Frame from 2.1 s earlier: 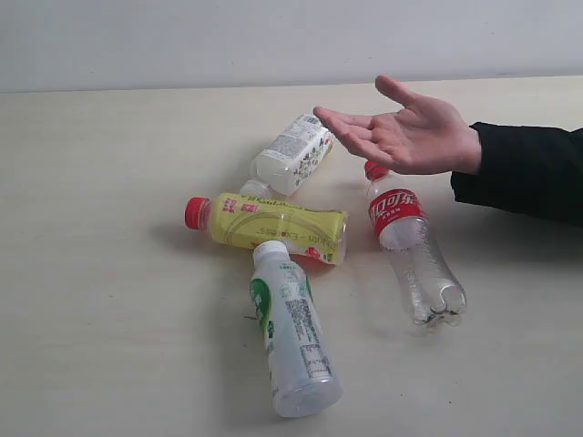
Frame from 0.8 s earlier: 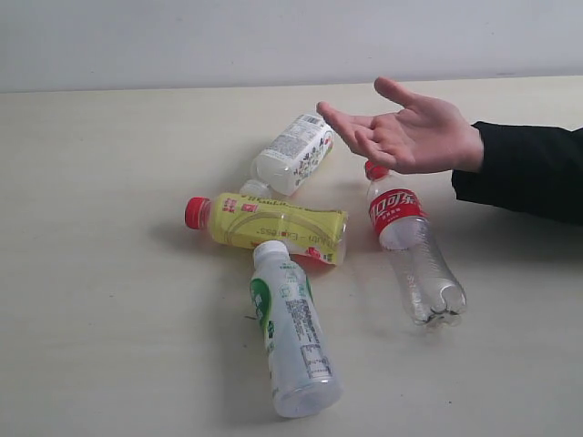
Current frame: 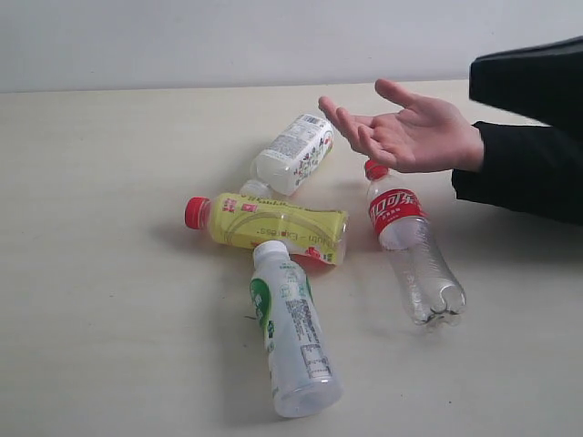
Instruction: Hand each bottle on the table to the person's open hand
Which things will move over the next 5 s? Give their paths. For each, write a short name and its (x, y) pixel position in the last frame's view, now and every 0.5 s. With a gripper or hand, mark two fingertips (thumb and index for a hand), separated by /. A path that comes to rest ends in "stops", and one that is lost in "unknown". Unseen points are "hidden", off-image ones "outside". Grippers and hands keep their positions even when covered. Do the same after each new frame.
robot's right gripper: (469, 80)/(469, 79) (558, 74)/(563, 69) outside outside outside outside (542, 211)/(546, 212) (491, 220)/(491, 220) (461, 250)/(461, 250) (444, 233)/(445, 232) (418, 260)/(443, 256)

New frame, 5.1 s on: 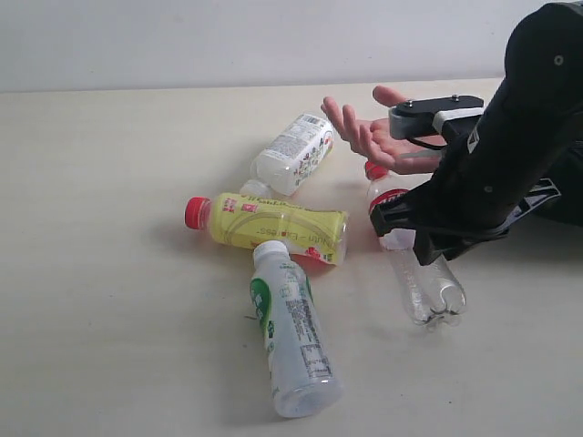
clear cola bottle with red label: (415, 246) (415, 246) (416, 246) (420, 244) (425, 242) (445, 245) (521, 249) (562, 174) (516, 168) (451, 155) (422, 164)
person's hand: (376, 90)/(326, 99) (376, 90)/(328, 98) (374, 89)/(332, 95) (375, 81)/(333, 87) (380, 62)/(338, 73) (385, 46)/(341, 60) (386, 49)/(339, 62) (374, 82)/(330, 96) (372, 97)/(332, 108) (372, 112)/(333, 119) (372, 128)/(336, 130)
robot's right gripper: (418, 259)/(445, 254) (391, 228)/(450, 217) (378, 238)/(437, 227) (383, 248)/(441, 237) (386, 251)/(436, 241) (404, 243)/(459, 233) (492, 280)/(561, 265) outside (486, 176)/(560, 163) (389, 134)/(448, 121) (384, 167)/(439, 153)

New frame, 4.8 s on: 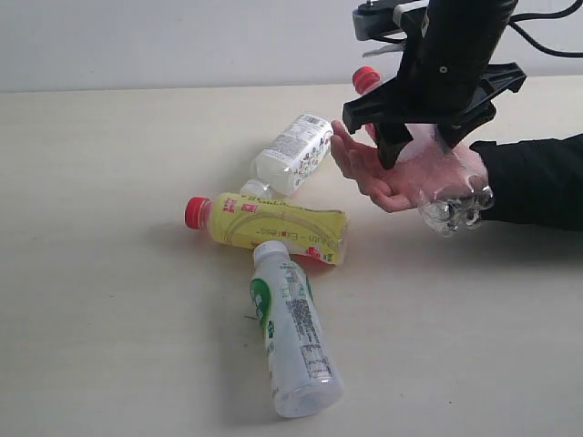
clear cola bottle with red label: (424, 155) (420, 173) (419, 165) (434, 139) (444, 123) hidden hidden hidden hidden hidden hidden
person's hand: (371, 124)/(334, 123) (376, 130)/(340, 134) (391, 113)/(351, 119) (410, 65)/(364, 88) (422, 36)/(373, 69) outside outside outside outside outside outside
robot's right gripper: (383, 161)/(438, 146) (383, 182)/(437, 168) (371, 185)/(449, 165) (398, 119)/(487, 93) outside outside stops

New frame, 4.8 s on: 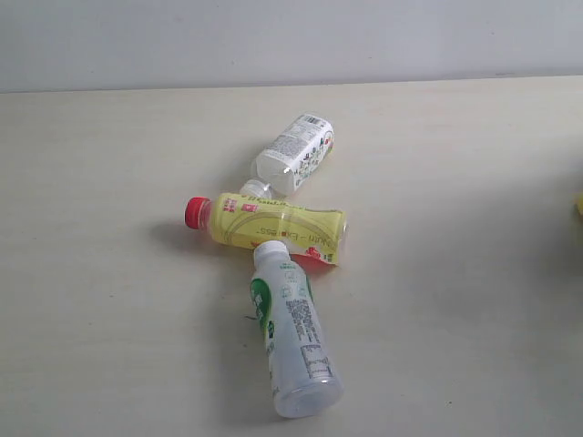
white bottle with green label: (293, 331) (293, 331) (293, 331) (293, 331) (293, 331) (293, 331) (293, 331) (295, 331) (295, 331) (294, 325) (320, 300)
robot's right gripper: outside outside outside (414, 254)/(423, 247) (289, 251)/(311, 247) (239, 278)/(282, 251) (258, 335)/(319, 296) (260, 357)/(320, 320) (262, 361)/(321, 328) (273, 363)/(322, 336) (278, 347)/(333, 317)

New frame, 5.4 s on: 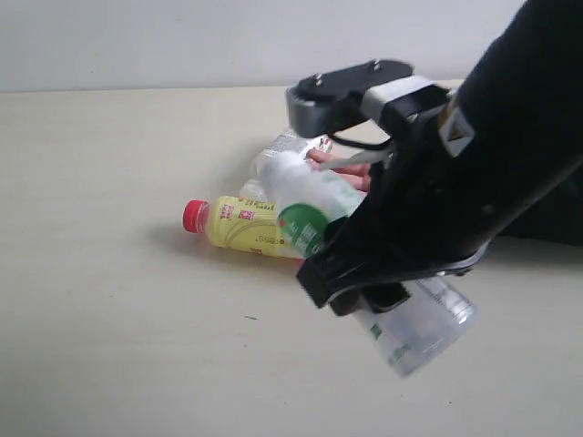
white bottle with green label: (367, 264) (501, 159) (443, 176) (405, 172) (407, 185) (405, 185) (404, 185) (404, 183) (404, 178) (436, 134) hidden
person's hand: (378, 111)/(308, 154) (378, 114)/(310, 157) (374, 128)/(311, 164) (374, 134)/(315, 164) (374, 137)/(317, 163) (375, 137)/(317, 161) (377, 137)/(317, 159) (380, 135)/(319, 157) (386, 133)/(322, 151) (418, 67)/(363, 88) outside
robot's right gripper: (330, 308)/(389, 270) (458, 192)/(528, 170) (404, 200)/(462, 185) (383, 199)/(434, 187) (375, 205)/(424, 193) (374, 205)/(424, 193) (367, 208)/(429, 191) (370, 157)/(438, 140) (470, 113)/(486, 109) outside outside

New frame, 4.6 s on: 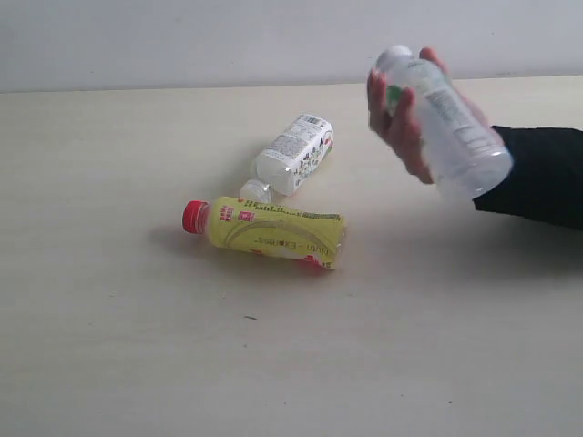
person's hand: (425, 51)/(373, 72) outside outside outside outside outside outside outside outside (386, 91)/(313, 135) (375, 106)/(310, 146)

